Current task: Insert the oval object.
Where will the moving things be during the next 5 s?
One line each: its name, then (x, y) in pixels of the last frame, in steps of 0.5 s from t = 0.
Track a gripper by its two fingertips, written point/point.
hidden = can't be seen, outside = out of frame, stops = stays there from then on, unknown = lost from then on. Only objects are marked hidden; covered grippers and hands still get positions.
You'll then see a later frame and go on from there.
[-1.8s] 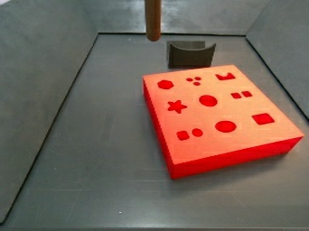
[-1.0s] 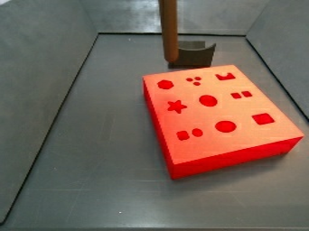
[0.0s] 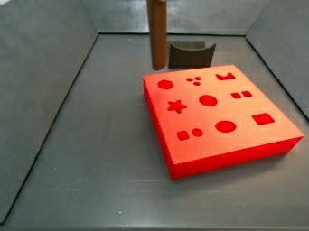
brown oval peg: (158, 32) (157, 36) (156, 40) (163, 46) (176, 49) (183, 47) (187, 45) (196, 46) (206, 47) (217, 47) (229, 49)
gripper: (164, 1)/outside (157, 12)/(140, 4) (155, 13)/(143, 6) (165, 23)/(154, 16) (179, 26)/(165, 18) (188, 15)/(172, 7) (196, 8)/(178, 0) (202, 9)/(183, 1) (223, 14)/(195, 7) (241, 21)/(206, 16) (259, 21)/(222, 19)

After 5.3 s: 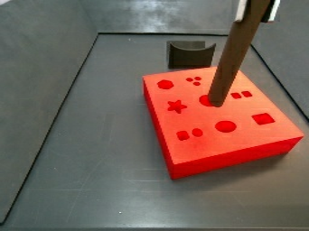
brown oval peg: (236, 50) (243, 53) (246, 55) (247, 55) (246, 55) (246, 56) (249, 55) (251, 58) (250, 64) (255, 71) (256, 73)
gripper: (266, 19)/(231, 18) (272, 21)/(244, 24) (273, 21)/(256, 26) (270, 19)/(263, 25) (268, 19)/(264, 25) (269, 20)/(265, 26) (271, 19)/(268, 25) (269, 27)/(265, 33) (268, 35)/(264, 42) (272, 43)/(269, 51) (274, 48)/(271, 56)

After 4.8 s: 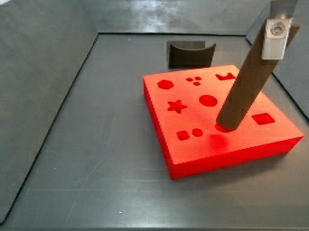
brown oval peg: (254, 74) (257, 72) (259, 67) (259, 66) (257, 68) (254, 71) (246, 74) (232, 75) (219, 75) (215, 77) (224, 78)
gripper: (272, 47)/(269, 55) (276, 46)/(272, 54) (282, 42)/(266, 48) (284, 43)/(258, 47) (285, 45)/(252, 48) (281, 51)/(245, 51) (266, 59)/(234, 55) (244, 63)/(218, 54) (224, 66)/(207, 53) (214, 66)/(205, 52) (224, 69)/(214, 55)

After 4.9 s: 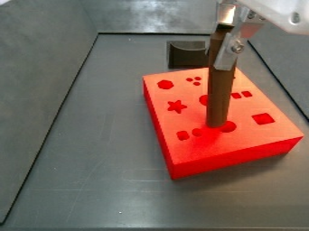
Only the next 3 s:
brown oval peg: (221, 78) (234, 78) (243, 79) (237, 82) (230, 87) (221, 86) (214, 88)
red block with shaped holes: (213, 119) (213, 119) (213, 119) (213, 119) (211, 119) (205, 117) (200, 115)
gripper: (222, 68)/(212, 54) (232, 68)/(221, 55) (254, 67)/(237, 55) (243, 70)/(229, 58) (237, 78)/(224, 64) (225, 84)/(214, 69) (216, 83)/(208, 68)

